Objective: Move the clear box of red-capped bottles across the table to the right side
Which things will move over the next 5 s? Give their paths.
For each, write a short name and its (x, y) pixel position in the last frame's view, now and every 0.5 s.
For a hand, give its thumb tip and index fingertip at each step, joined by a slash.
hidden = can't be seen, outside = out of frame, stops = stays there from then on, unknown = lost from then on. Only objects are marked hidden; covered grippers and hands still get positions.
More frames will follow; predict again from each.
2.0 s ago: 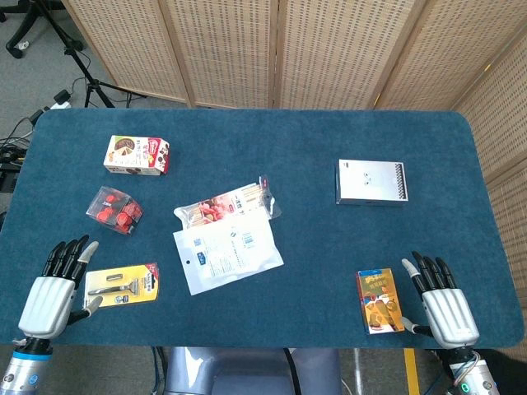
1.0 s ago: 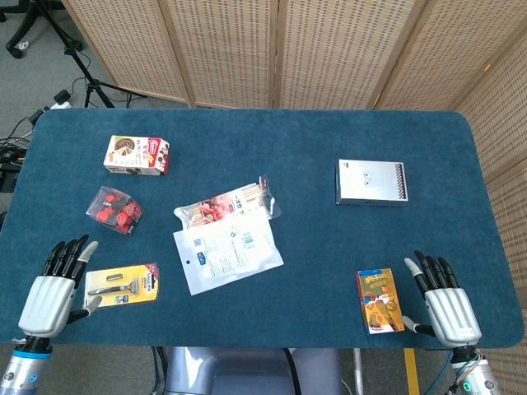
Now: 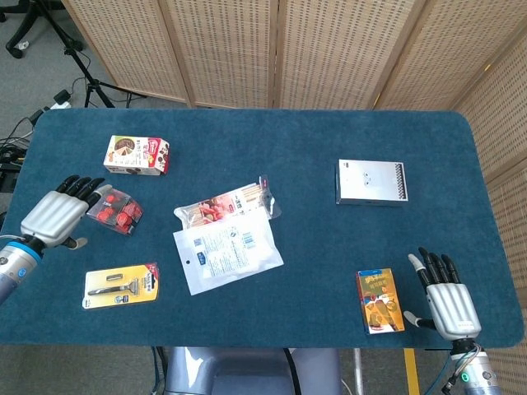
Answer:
clear box of red-capped bottles: (114, 210) (115, 210) (117, 211) (120, 209) (118, 209) (123, 200) (143, 193) (198, 190) (256, 196) (281, 206) (307, 211)
left robot hand: (86, 240)/(110, 186) (87, 236)/(110, 185) (94, 234)/(117, 187) (104, 229)/(124, 182) (105, 223)/(122, 179) (111, 211)/(121, 175) (129, 206)/(139, 168) (183, 203)/(195, 164) (242, 207)/(257, 169) (272, 214)/(286, 180) (275, 223)/(294, 181)
right robot hand: (405, 313)/(410, 255) (404, 312)/(408, 255) (403, 312)/(408, 255) (403, 312)/(407, 255) (403, 313)/(407, 256) (403, 313)/(406, 256) (404, 313)/(407, 256) (406, 312)/(412, 254) (414, 308)/(424, 250) (418, 305)/(428, 248) (418, 304)/(430, 247)

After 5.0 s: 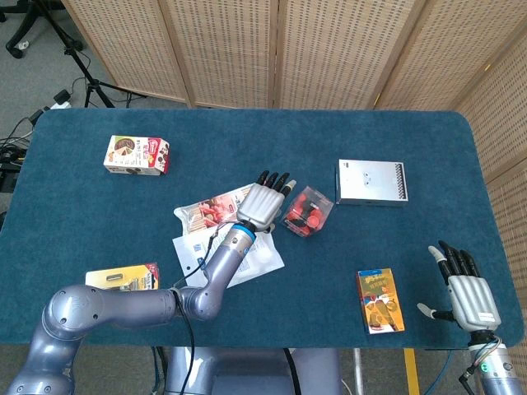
clear box of red-capped bottles: (307, 211) (301, 211) (303, 212) (303, 212) (303, 212) (303, 212) (303, 212) (304, 212) (309, 211) (323, 208) (346, 208)
left robot hand: (275, 224)/(295, 182) (271, 211)/(290, 166) (187, 223)/(204, 172) (110, 287)/(110, 234) (100, 290)/(97, 237) (97, 286)/(93, 234) stops
right robot hand: (418, 304)/(430, 247) (419, 304)/(431, 246) (413, 306)/(422, 249) (408, 295)/(417, 237) (344, 264)/(334, 202) (297, 239)/(286, 182) (306, 237)/(297, 183) (311, 234)/(306, 186) (316, 234)/(313, 187) (332, 230)/(328, 182) (355, 230)/(354, 183)

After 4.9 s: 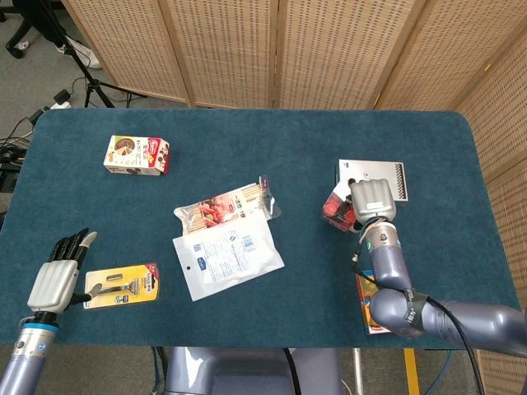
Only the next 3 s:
clear box of red-capped bottles: (343, 207) (358, 213) (368, 220) (369, 225) (368, 226) (370, 226) (375, 224)
right robot hand: (352, 229)/(350, 181) (367, 236)/(368, 189) (376, 243)/(379, 196) (377, 245)/(378, 196) (375, 243)/(374, 190) (361, 258)/(358, 203) (343, 272)/(328, 212)

